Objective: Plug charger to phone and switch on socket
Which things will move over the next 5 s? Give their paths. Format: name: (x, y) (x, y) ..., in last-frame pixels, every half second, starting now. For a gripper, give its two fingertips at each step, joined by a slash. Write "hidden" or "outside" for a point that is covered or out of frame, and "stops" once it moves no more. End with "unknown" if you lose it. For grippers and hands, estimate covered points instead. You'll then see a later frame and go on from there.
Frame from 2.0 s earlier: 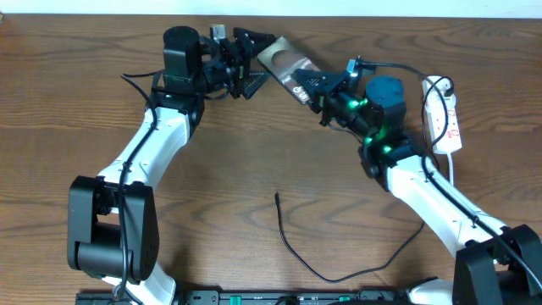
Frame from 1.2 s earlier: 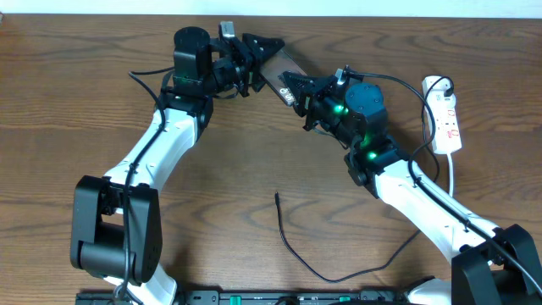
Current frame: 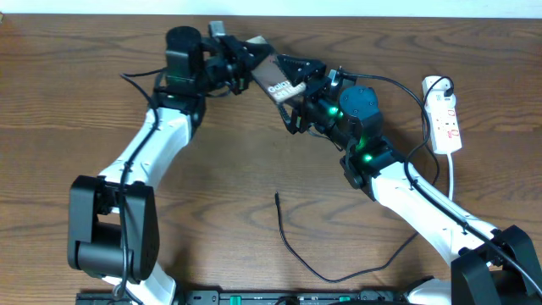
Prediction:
Galaxy smartphone: (273, 70) (196, 58) (180, 75) (166, 80) stops
robot's left gripper: (268, 49)/(268, 47) (188, 38)/(188, 36) (180, 53)/(180, 51) (165, 55)/(164, 54) stops
robot's right gripper: (278, 60)/(275, 96) (272, 84)/(281, 115) (267, 126)/(294, 149) (264, 154)/(304, 160) (264, 175)/(305, 179) (255, 194)/(293, 193) (250, 204)/(287, 202) (251, 205)/(288, 203) (249, 207)/(284, 204) (261, 207)/(276, 206) (269, 207)/(269, 207)

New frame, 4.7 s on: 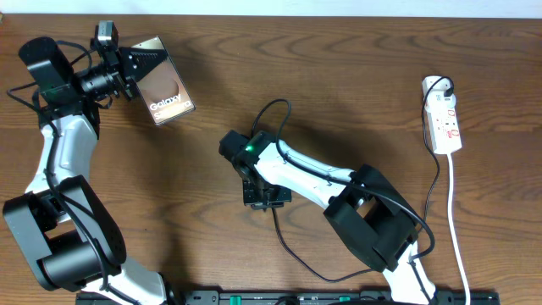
Galaxy smartphone: (163, 80) (163, 80) (163, 80) (163, 81) (174, 81) (174, 74) (180, 70) (186, 67) (180, 62) (176, 61) (171, 60)
black charger cable: (401, 247) (387, 244) (372, 240) (361, 228) (354, 218) (349, 211) (345, 207) (344, 206) (344, 205) stops
robot's left gripper: (166, 56)/(165, 55) (166, 56)/(165, 55) (166, 56)/(165, 55) (166, 56)/(165, 55) (180, 56)/(180, 55) (176, 45)/(176, 44) (186, 43)/(186, 42) (190, 42)/(190, 42) (177, 33)/(177, 32) (172, 33)/(172, 33) (172, 33)/(172, 32)
robot's right gripper: (265, 207)/(273, 206) (266, 207)/(266, 207) (234, 185)/(234, 185) (228, 154)/(228, 154) (219, 143)/(219, 143) (213, 131)/(213, 131) (211, 127)/(211, 127) (210, 124)/(210, 124) stops

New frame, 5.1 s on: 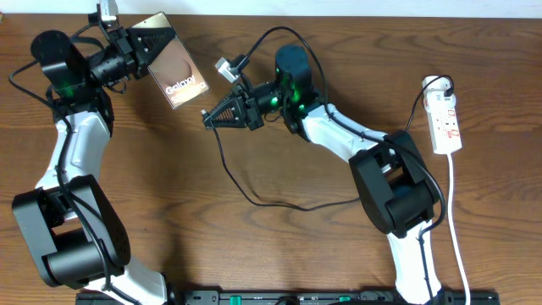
Galaxy smartphone: (170, 60) (172, 62) (174, 63) (174, 64) (174, 64) (174, 64) (174, 65) (174, 65) (173, 67) (171, 66) (166, 72)
robot's left gripper: (172, 33)/(172, 32) (172, 33)/(172, 33) (177, 35)/(177, 35) (179, 37)/(179, 36) (179, 37)/(179, 36) (179, 37)/(179, 37) (179, 38)/(179, 38) (179, 38)/(179, 38) (178, 40)/(178, 40) (177, 40)/(177, 40) (182, 44)/(182, 44)
robot's right gripper: (206, 123)/(206, 123) (201, 127)/(201, 127) (199, 120)/(199, 120) (199, 120)/(199, 120) (199, 120)/(199, 120) (199, 119)/(199, 119) (199, 119)/(199, 119) (198, 118)/(198, 118) (197, 118)/(197, 118) (196, 115)/(196, 115) (195, 111)/(195, 110)

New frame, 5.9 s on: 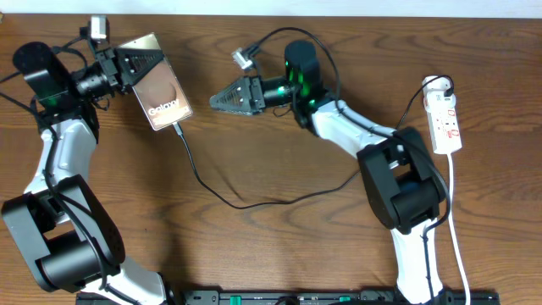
Galaxy smartphone: (156, 81) (155, 82) (191, 114) (202, 145) (209, 165) (209, 166) (210, 168) (211, 171) stops
black charger cable: (330, 190) (330, 190) (356, 209) (369, 223) (378, 230) (378, 231) (379, 232) stops
robot's left gripper: (161, 55)/(161, 55) (160, 56)/(160, 56) (198, 93)/(198, 92) (208, 146)/(209, 145) (202, 149)/(203, 148) (201, 152)/(205, 146) (200, 155)/(208, 145) (198, 162)/(207, 151) (196, 165)/(207, 151) (194, 172)/(206, 157) (193, 174)/(205, 159)
robot's right gripper: (214, 103)/(221, 108) (255, 123)/(282, 134) (302, 102)/(343, 106) stops

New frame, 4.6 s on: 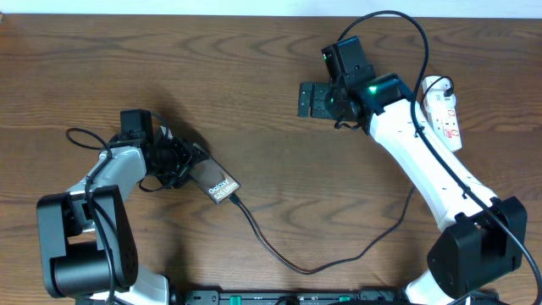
robot's left gripper: (193, 173)/(205, 158) (193, 175)/(205, 160) (192, 178)/(205, 163) (193, 181)/(205, 166) (193, 185)/(205, 170) (193, 185)/(205, 170) (189, 193)/(204, 174) (166, 195)/(186, 177) (160, 125)/(193, 121) (172, 120)/(216, 127) (171, 120)/(215, 127)
robot's right gripper: (302, 102)/(343, 105) (302, 102)/(343, 105) (302, 102)/(343, 105) (302, 102)/(343, 105) (302, 102)/(343, 105) (302, 102)/(343, 106) (302, 102)/(343, 106) (302, 102)/(344, 105) (302, 99)/(343, 103) (301, 103)/(341, 106) (359, 70)/(400, 76)

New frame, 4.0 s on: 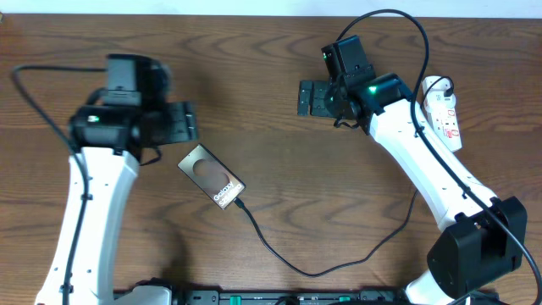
robot's left gripper: (160, 125)/(193, 121) (172, 120)/(216, 127) stops
robot's right gripper: (302, 99)/(343, 103) (301, 103)/(341, 106) (359, 70)/(400, 76) (505, 63)/outside (485, 101)/(520, 117) (445, 109)/(473, 116) (433, 105)/(460, 109) (426, 108)/(452, 111) (426, 107)/(453, 112) (425, 105)/(450, 111) (425, 107)/(449, 114)

